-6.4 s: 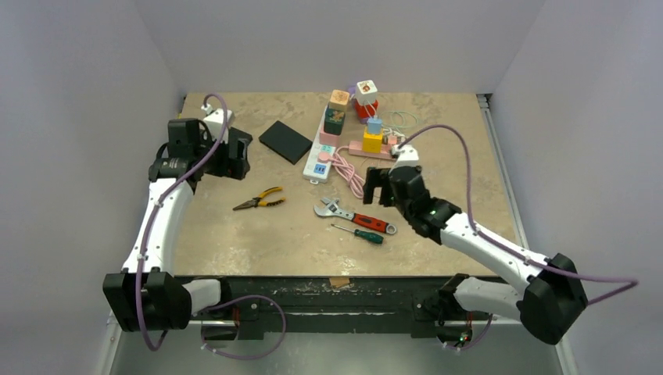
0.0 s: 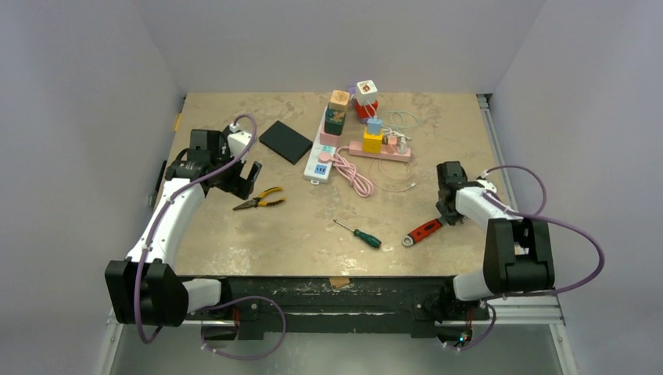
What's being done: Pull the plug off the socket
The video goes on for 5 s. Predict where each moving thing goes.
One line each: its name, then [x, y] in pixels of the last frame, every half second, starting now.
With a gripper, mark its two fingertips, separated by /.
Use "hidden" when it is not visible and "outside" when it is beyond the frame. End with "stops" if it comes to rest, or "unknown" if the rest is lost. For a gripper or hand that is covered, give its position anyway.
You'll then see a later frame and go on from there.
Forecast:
red-handled adjustable wrench: [435, 224] [437, 223] [438, 221] [440, 220] [442, 219] [444, 218] [445, 217] [447, 215] stops
robot's left gripper: [225, 175]/[252, 190] [240, 165]/[265, 181] [267, 140]/[289, 158] [267, 99]/[291, 119] [251, 122]/[274, 139] [228, 120]/[252, 137] [212, 121]/[238, 137] [270, 112]/[297, 122] [278, 114]/[304, 122] [285, 127]/[307, 144] [280, 132]/[301, 150]
robot's right gripper: [449, 214]/[453, 220] [457, 196]/[467, 206] [442, 187]/[459, 199] [432, 186]/[449, 196] [424, 185]/[441, 193] [424, 184]/[441, 192] stops

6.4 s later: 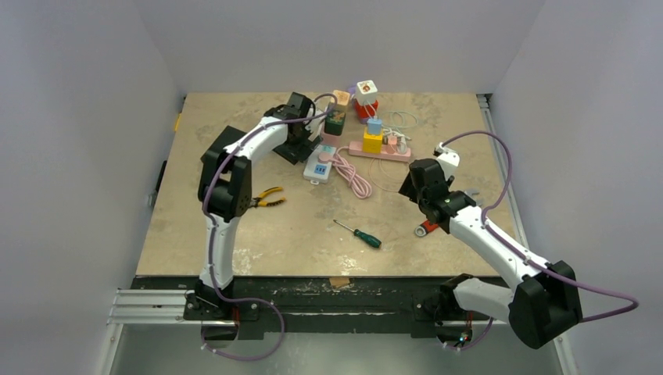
flat black box: [292, 144] [290, 142] [288, 141] [285, 139] [283, 137] [281, 136] [279, 134] [276, 132] [274, 130] [272, 129] [270, 127]
robot's left gripper: [280, 142]/[301, 159] [272, 139]/[294, 156] [250, 135]/[278, 142] [267, 139]/[294, 148] [280, 133]/[306, 141] [279, 148]/[303, 156] [276, 144]/[300, 148] [284, 153]/[302, 154] [269, 143]/[292, 143] [275, 147]/[283, 147] [295, 144]/[296, 144]
robot's right gripper: [408, 184]/[426, 192] [410, 180]/[428, 188] [410, 180]/[428, 188] [408, 180]/[426, 188] [408, 179]/[425, 187] [401, 179]/[418, 186] [381, 186]/[399, 189] [377, 186]/[393, 188] stops

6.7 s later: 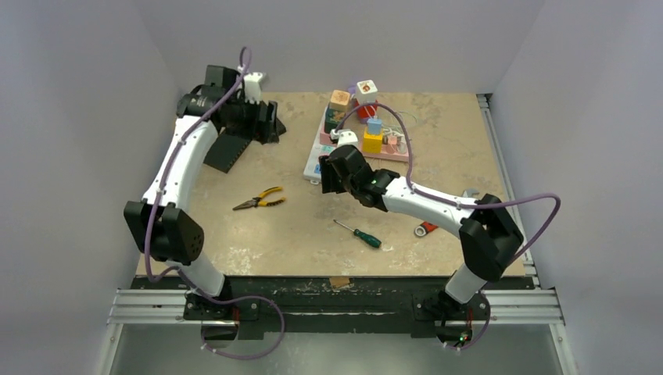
yellow-handled pliers: [261, 200] [261, 200] [261, 200] [260, 200] [253, 202] [250, 203] stops
robot's left gripper: [254, 135]/[279, 141] [259, 180]/[276, 191] [265, 185]/[271, 190] [264, 191]/[265, 192] [230, 209]/[232, 210] [223, 190]/[243, 200] [206, 187]/[232, 189] [206, 188]/[232, 189] [206, 188]/[231, 188] stops
robot's right gripper: [324, 180]/[342, 176] [346, 174]/[364, 172] [357, 181]/[372, 180] [359, 183]/[373, 182] [358, 185]/[372, 184] [297, 201]/[313, 192] [261, 217]/[271, 203] [255, 217]/[263, 203] [254, 194]/[267, 186] [258, 194]/[269, 189] [255, 193]/[263, 190]

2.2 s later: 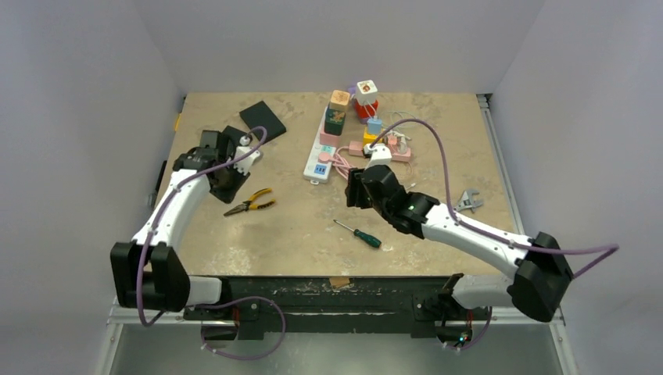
green-handled screwdriver: [359, 234] [359, 234] [359, 234] [359, 234] [359, 234] [359, 234] [359, 234] [363, 236] [376, 243] [417, 246] [422, 248]
yellow-handled pliers: [251, 203] [250, 203] [249, 203] [249, 204] [248, 204] [248, 204] [253, 209] [298, 225] [357, 233] [403, 227] [411, 221]
robot's left gripper: [227, 196]/[232, 200] [214, 188]/[240, 195] [206, 187]/[231, 189] [207, 188]/[232, 188] [203, 188]/[228, 188] [201, 187]/[226, 187] [200, 186]/[225, 187] stops
robot's right gripper: [346, 191]/[362, 189] [274, 213]/[287, 199] [255, 215]/[264, 201] [256, 210]/[266, 198] [256, 196]/[269, 189] [256, 192]/[267, 188] [255, 193]/[257, 193] [301, 211]/[303, 210] [367, 211]/[369, 211] [424, 213]/[426, 214] [455, 216]/[456, 217]

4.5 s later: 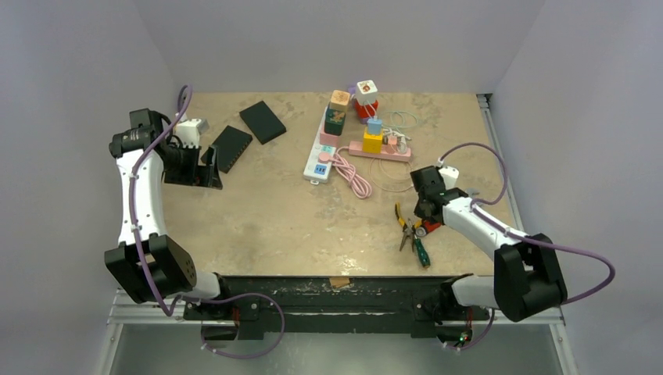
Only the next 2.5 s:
red-handled adjustable wrench: [450, 213] [454, 212] [459, 211] [463, 210] [468, 209] [472, 208]
green-handled screwdriver: [420, 247] [422, 248] [425, 249] [428, 251] [430, 252] [433, 253]
yellow-handled pliers: [406, 227] [412, 221] [417, 214] [423, 208] [429, 202] [434, 196]
robot's right gripper: [426, 213]/[428, 214] [456, 216]/[458, 217] [461, 199]/[462, 200] [460, 168]/[475, 181] [429, 219]/[446, 230] [435, 222]/[442, 227]

